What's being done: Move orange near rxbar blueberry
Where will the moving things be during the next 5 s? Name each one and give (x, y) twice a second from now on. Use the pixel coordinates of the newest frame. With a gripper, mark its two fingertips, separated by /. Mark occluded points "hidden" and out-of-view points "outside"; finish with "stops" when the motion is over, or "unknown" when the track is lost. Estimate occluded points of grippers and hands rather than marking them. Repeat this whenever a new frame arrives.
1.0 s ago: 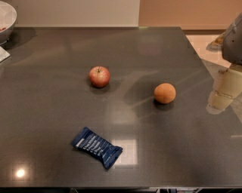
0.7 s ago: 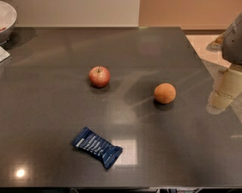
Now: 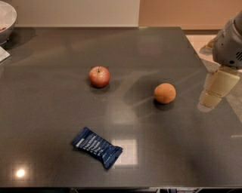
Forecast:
orange: (165, 93) (165, 93) (165, 93) (165, 93) (165, 93) (165, 94) (164, 96) (156, 98) (142, 104) (131, 111) (124, 115)
robot gripper: (203, 109)/(202, 51) (191, 110)/(192, 59) (180, 111)/(181, 65) (173, 113)/(175, 69) (167, 115)/(169, 72) (164, 111)/(165, 81) (164, 106)/(164, 87) (157, 109)/(155, 89) (144, 115)/(141, 93) (133, 122)/(129, 99) (127, 127)/(122, 103)

